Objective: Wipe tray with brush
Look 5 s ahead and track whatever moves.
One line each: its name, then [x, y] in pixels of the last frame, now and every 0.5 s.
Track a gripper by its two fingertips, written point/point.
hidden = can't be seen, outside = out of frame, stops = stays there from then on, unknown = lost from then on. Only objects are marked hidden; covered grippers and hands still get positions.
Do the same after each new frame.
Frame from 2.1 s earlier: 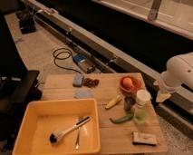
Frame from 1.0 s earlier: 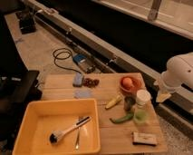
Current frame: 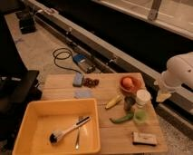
robot's right gripper: [158, 102]/[155, 84] [150, 100]/[143, 82] [130, 101]/[121, 84] [116, 105]/[104, 89] [116, 105]/[105, 88] [100, 104]/[88, 88] [88, 111]/[74, 96] [85, 117]/[70, 103] [84, 117]/[69, 104] [82, 124]/[68, 112] [79, 129]/[66, 118]

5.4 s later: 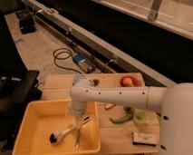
white dish brush with black bristles: [69, 130] [69, 130] [69, 130] [69, 130] [67, 131] [66, 133] [71, 133] [74, 126] [65, 126] [64, 132] [70, 130]
metal fork: [79, 133] [79, 133] [79, 133] [79, 134] [82, 131] [83, 129] stops
robot's right gripper: [79, 129]/[66, 118] [79, 131]/[67, 119] [77, 132]/[65, 122] [75, 131]/[67, 125] [71, 128]/[70, 127] [70, 128]/[69, 128] [74, 131]/[73, 130] [78, 124]/[77, 124] [68, 124]/[67, 123] [62, 131]/[61, 130] [76, 130]/[75, 129]

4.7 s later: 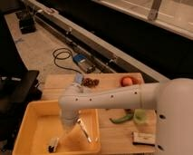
white dish brush with black bristles: [63, 134] [74, 127] [71, 128] [69, 130] [66, 132] [77, 122] [67, 119] [66, 125] [64, 132] [74, 128] [71, 120]
robot's right gripper: [66, 132]/[65, 131] [78, 125]/[77, 124] [71, 118]/[70, 117] [61, 125]/[60, 124] [70, 130]/[69, 129] [80, 122]/[79, 121] [71, 118]/[70, 117] [58, 125]/[57, 124] [67, 131]/[65, 130] [80, 126]/[79, 125] [73, 118]/[72, 117]

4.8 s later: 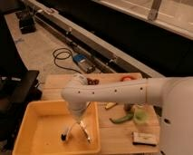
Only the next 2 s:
white dish brush with black bristles: [74, 122] [66, 117] [61, 124] [64, 132] [74, 130]
robot's right gripper: [78, 121]/[77, 120] [69, 115]/[68, 115] [64, 122]/[63, 121] [67, 130]/[66, 129] [79, 126]/[78, 126]

